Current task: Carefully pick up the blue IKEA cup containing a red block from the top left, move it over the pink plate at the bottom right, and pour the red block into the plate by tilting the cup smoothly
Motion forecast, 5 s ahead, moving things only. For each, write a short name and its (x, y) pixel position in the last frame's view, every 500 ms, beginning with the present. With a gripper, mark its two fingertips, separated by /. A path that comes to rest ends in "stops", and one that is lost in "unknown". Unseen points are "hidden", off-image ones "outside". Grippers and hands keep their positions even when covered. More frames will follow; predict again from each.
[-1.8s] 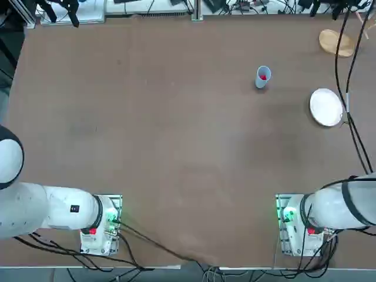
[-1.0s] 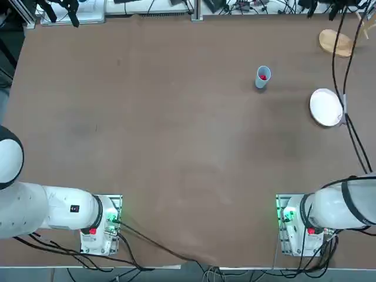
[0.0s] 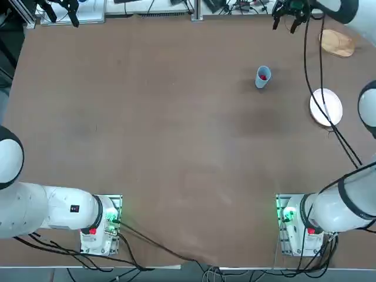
right gripper: (274, 29)/(292, 33) (266, 35)/(282, 39) (258, 50)/(273, 54) (252, 60)/(268, 64) (251, 64)/(266, 67) (251, 66)/(265, 70) (250, 68)/(265, 71) (250, 70)/(264, 73) (250, 71)/(264, 74) stops

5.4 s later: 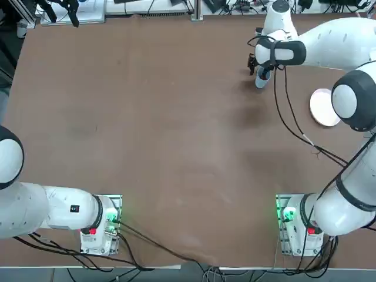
blue plastic cup: (263, 77) (264, 77) (265, 76) (274, 73) (287, 66) (301, 69) (309, 79) (317, 86) (319, 93) (321, 99) (323, 101)
red block: (263, 78) (264, 78) (266, 77) (275, 72) (288, 65) hidden hidden hidden hidden hidden hidden
right gripper: (251, 75)/(263, 78) (255, 75)/(262, 76) (258, 74)/(262, 75) (267, 70)/(270, 70) (279, 63)/(282, 64) (293, 66)/(296, 66) (303, 73)/(305, 73) (313, 78)/(315, 79) (317, 84)/(319, 85) (321, 90)/(323, 91) (324, 92)/(326, 94)

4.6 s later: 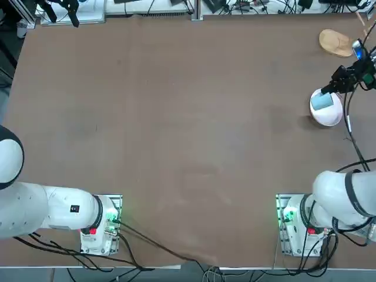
blue plastic cup: (322, 101) (324, 102) (325, 102) (327, 102) (326, 99) (326, 97) (328, 96) (329, 95) (329, 97) stops
right gripper: (322, 91)/(324, 93) (325, 92)/(326, 94) (328, 93)/(329, 95) (331, 94)/(332, 96) (331, 93)/(332, 96) (332, 93)/(333, 95) (334, 92)/(335, 95) (336, 92)/(337, 95) (337, 94)/(338, 97) (337, 97)/(338, 99) (337, 97)/(338, 100)

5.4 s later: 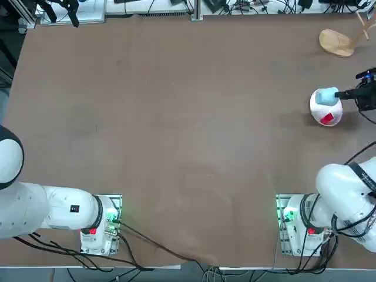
blue plastic cup: (327, 96) (326, 78) (322, 73) (319, 66) (314, 60) (305, 53) (290, 52) (277, 59) (267, 72) (263, 76) (260, 79)
right gripper: (335, 93)/(335, 96) (331, 71)/(333, 73) (323, 65)/(325, 66) (316, 58)/(318, 59) (309, 51)/(311, 52) (298, 45)/(301, 46) (282, 45)/(285, 46) (270, 52)/(273, 53) (260, 66)/(264, 67) (255, 70)/(258, 71) (253, 73)/(257, 74)

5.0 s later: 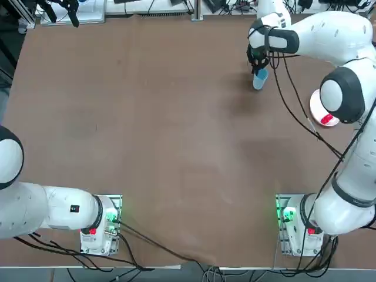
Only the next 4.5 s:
right gripper: (253, 73)/(257, 74) (255, 64)/(262, 67) (257, 55)/(267, 59) (259, 46)/(273, 52) (277, 17)/(294, 21) (299, 16)/(318, 18) (318, 14)/(340, 19) (320, 12)/(342, 18) (321, 14)/(343, 21) (321, 16)/(342, 23)

